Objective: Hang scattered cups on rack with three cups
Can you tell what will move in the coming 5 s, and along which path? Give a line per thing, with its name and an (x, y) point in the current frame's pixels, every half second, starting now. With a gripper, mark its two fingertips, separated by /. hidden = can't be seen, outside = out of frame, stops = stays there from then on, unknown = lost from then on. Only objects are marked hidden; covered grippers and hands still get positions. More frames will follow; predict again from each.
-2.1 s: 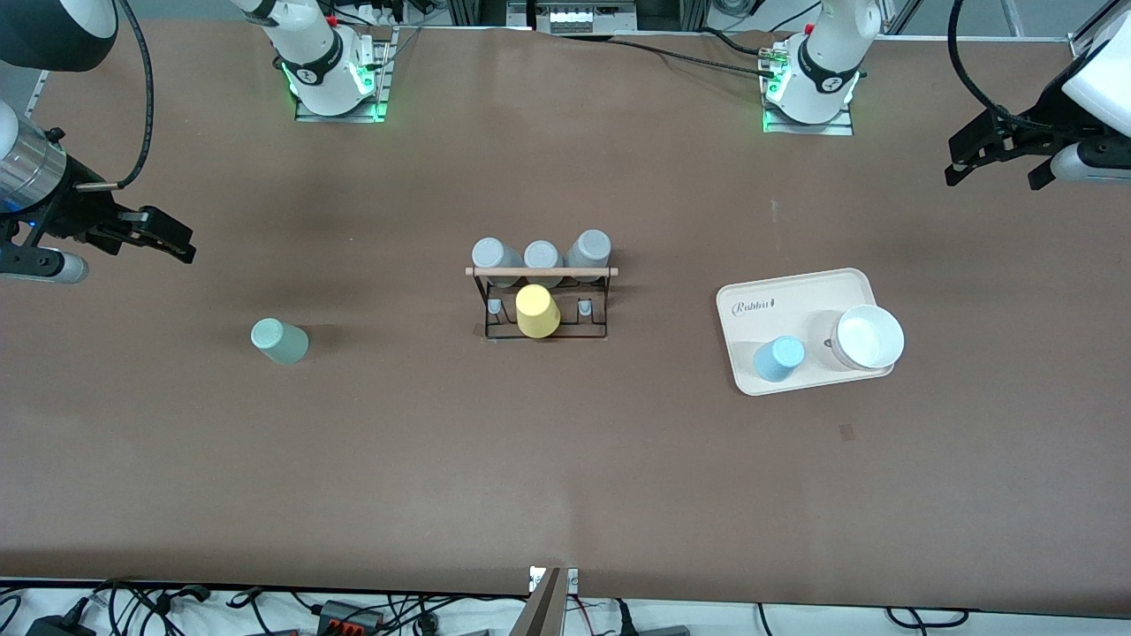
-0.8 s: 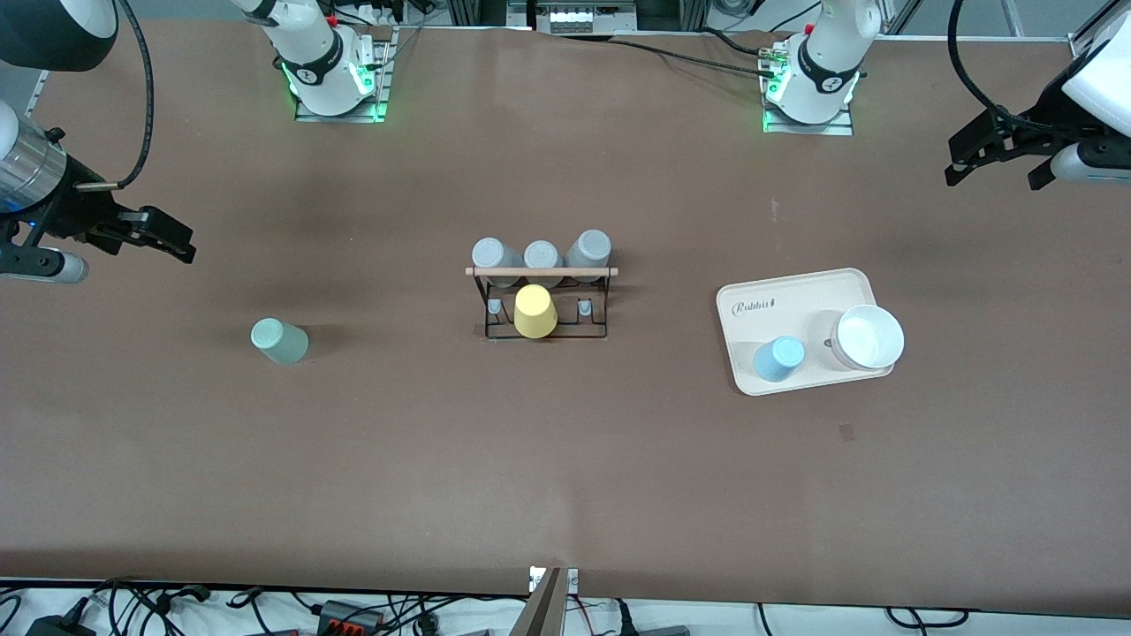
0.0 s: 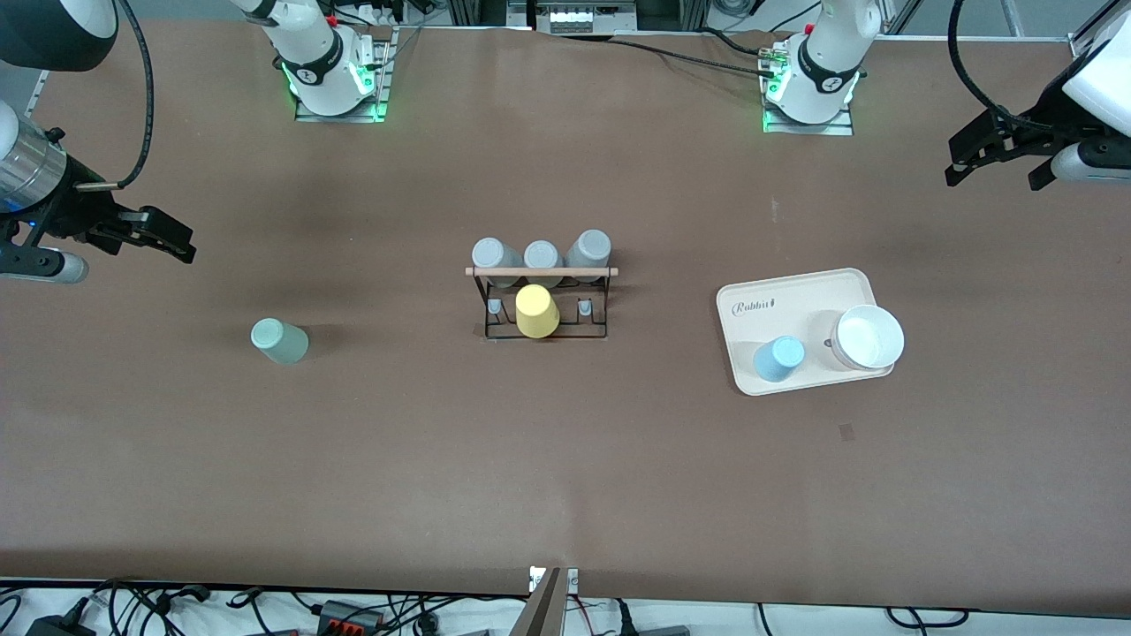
light blue cup: (778, 359) (778, 359) (778, 359) (778, 359) (778, 359) (778, 359) (778, 359) (774, 359) (674, 328) (596, 306) hidden
robot's left gripper: (951, 180)/(1028, 184) (944, 173)/(1022, 177) (854, 290)/(916, 299) (802, 348)/(854, 354) (780, 345)/(831, 347) (762, 356)/(812, 358) (761, 357)/(804, 359) (762, 357)/(796, 357) (655, 310)/(696, 312) (567, 293)/(605, 295) (563, 296)/(599, 298)
robot's right gripper: (121, 249)/(188, 256) (121, 249)/(188, 256) (120, 249)/(187, 257) (120, 249)/(187, 257) (119, 250)/(187, 257) (119, 250)/(186, 258) (119, 250)/(186, 258) (119, 250)/(186, 258) (117, 250)/(184, 258) (116, 252)/(182, 260) (165, 296)/(224, 304)

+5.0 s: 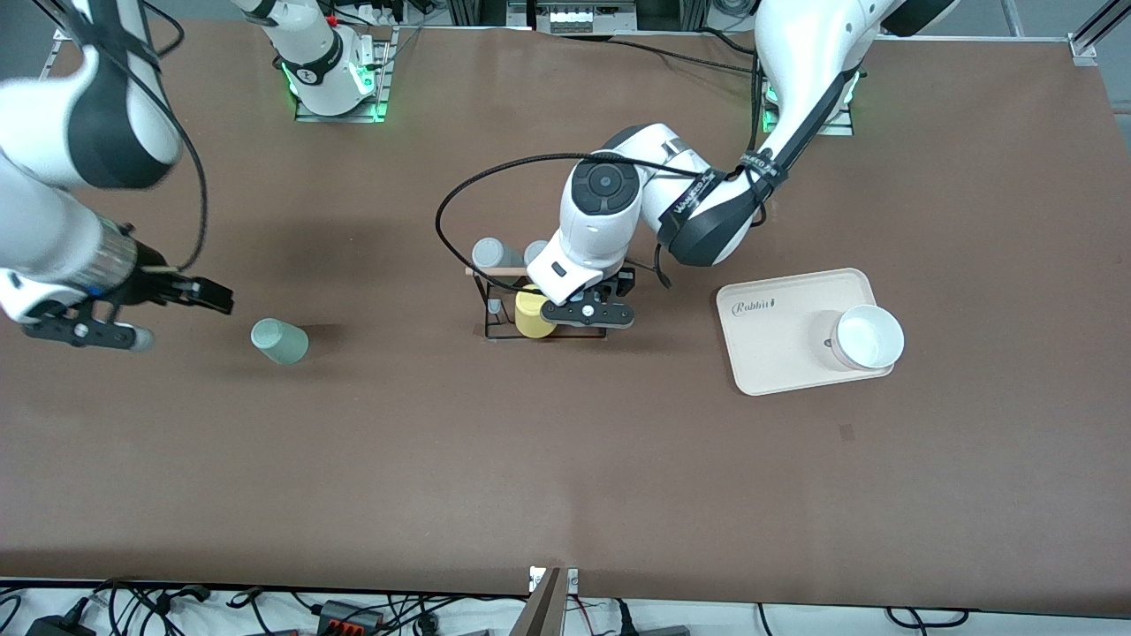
pale green cup: (279, 341) (279, 341) (279, 341) (278, 341) (277, 342) (307, 339) (380, 325) (463, 316) (490, 308) (497, 316) (497, 318)
robot's left gripper: (563, 296)/(599, 298) (582, 316)/(637, 313) (765, 317)/(829, 295) (836, 297)/(901, 289) (844, 220)/(912, 218) (847, 214)/(916, 211) (848, 215)/(916, 211) stops
robot's right gripper: (167, 298)/(226, 306) (224, 328)/(275, 328) (234, 339)/(282, 336) (238, 337)/(284, 334) (249, 338)/(281, 336) (259, 336)/(295, 335) (353, 314)/(389, 319) (438, 298)/(473, 308) (466, 288)/(500, 300) (471, 303)/(503, 314) (474, 307)/(506, 317)

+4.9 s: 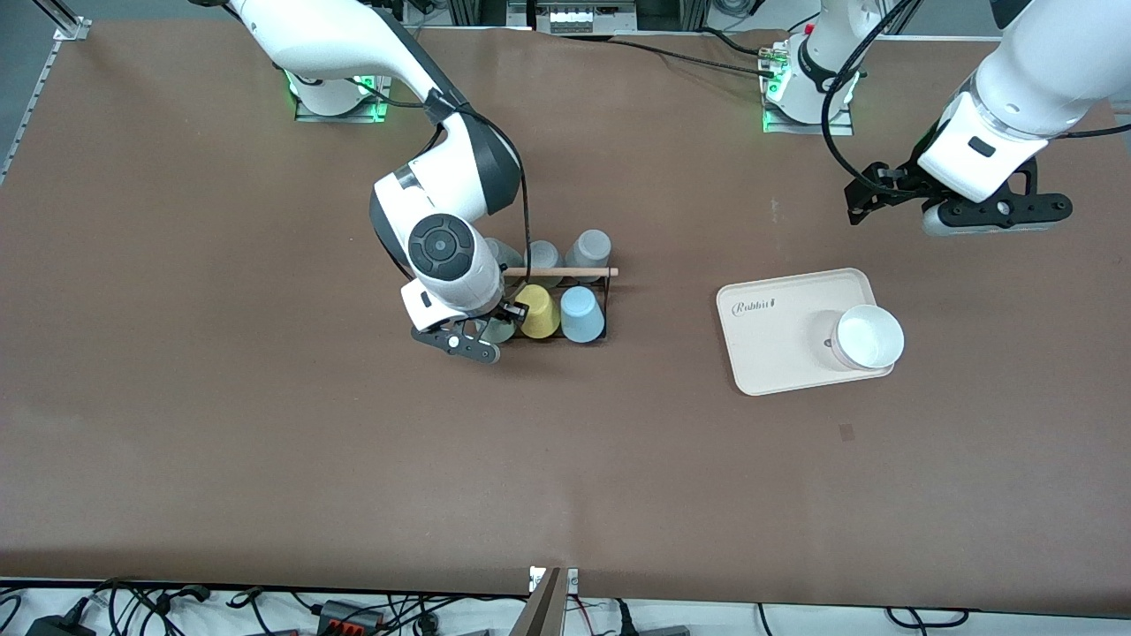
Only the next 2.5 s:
robot's right gripper: (474, 306)/(506, 317) (456, 311)/(504, 327) (370, 323)/(425, 336) (211, 323)/(268, 339) (115, 266)/(180, 276) (118, 233)/(183, 242)

